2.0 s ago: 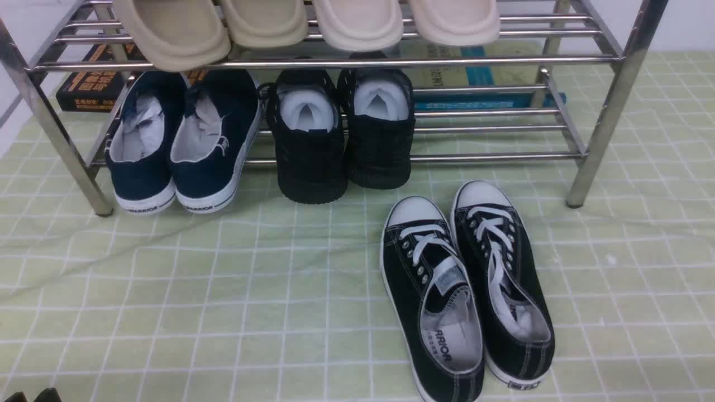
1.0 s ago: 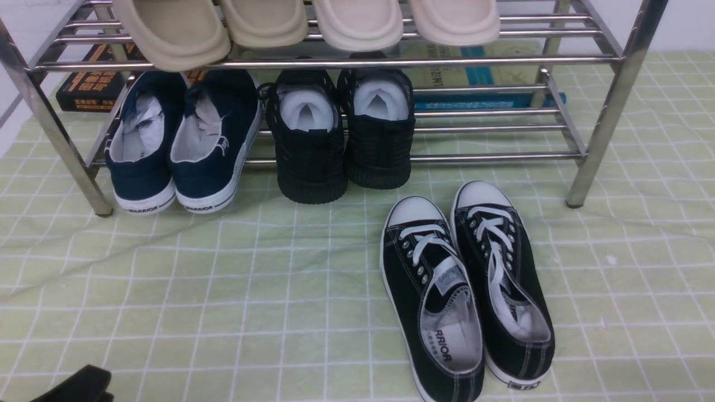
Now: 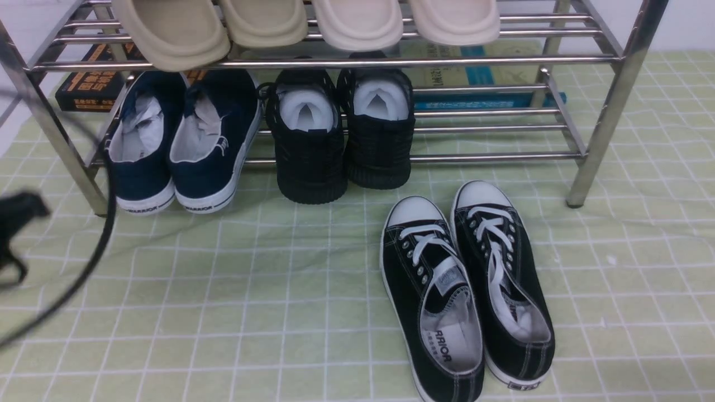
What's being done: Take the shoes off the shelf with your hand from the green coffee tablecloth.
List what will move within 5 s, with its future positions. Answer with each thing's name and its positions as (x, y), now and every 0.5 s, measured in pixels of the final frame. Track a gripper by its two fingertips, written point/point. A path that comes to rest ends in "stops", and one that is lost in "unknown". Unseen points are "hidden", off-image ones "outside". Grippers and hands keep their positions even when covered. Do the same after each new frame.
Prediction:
navy slip-on shoe: (146, 141) (146, 141) (146, 141) (146, 143) (125, 174) (75, 245) (73, 304) (83, 296) (88, 300) (78, 307) (78, 307)
robot's left gripper: outside (52, 132)/(101, 122) (83, 132)/(123, 123) (91, 155)/(128, 152) (88, 145)/(91, 144) (6, 221)/(11, 220) (41, 302)/(46, 300) (33, 298)/(38, 297) (39, 316)/(44, 315) outside/(7, 257) (126, 166)/(126, 166)

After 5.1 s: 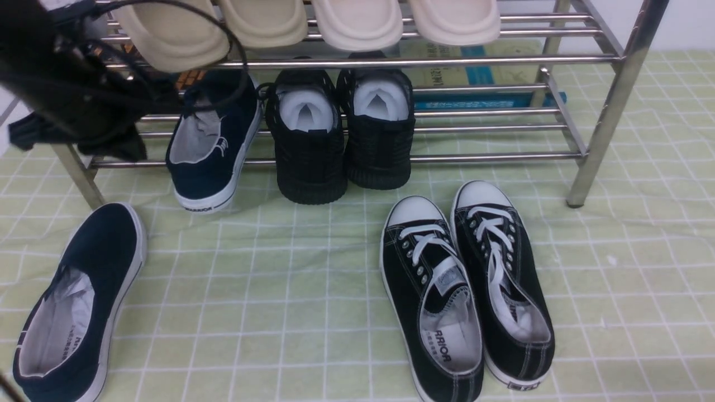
navy slip-on shoe: (213, 140) (213, 140) (201, 149) (162, 197) (166, 282) (166, 297) (166, 306) stops
robot's left gripper: (138, 151)/(142, 150) (152, 151)/(186, 142) (171, 159)/(173, 158) (111, 163)/(114, 163) (128, 296)/(131, 295) (128, 327)/(132, 325) (106, 318)/(137, 309) (9, 240)/(10, 240) outside outside (34, 401)/(38, 401)

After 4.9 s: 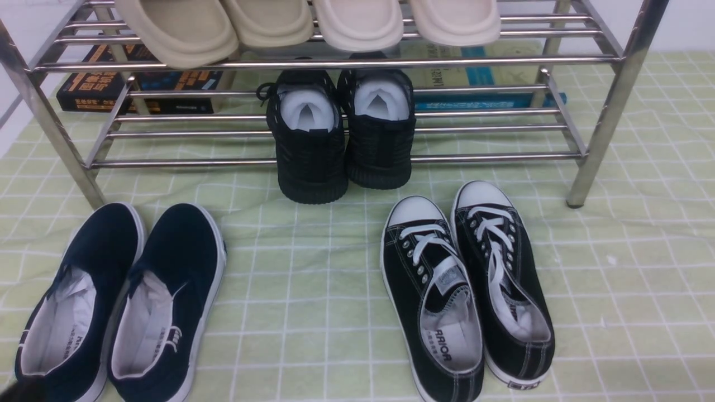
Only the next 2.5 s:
robot's left gripper: (18, 390)/(22, 390) outside outside outside stops

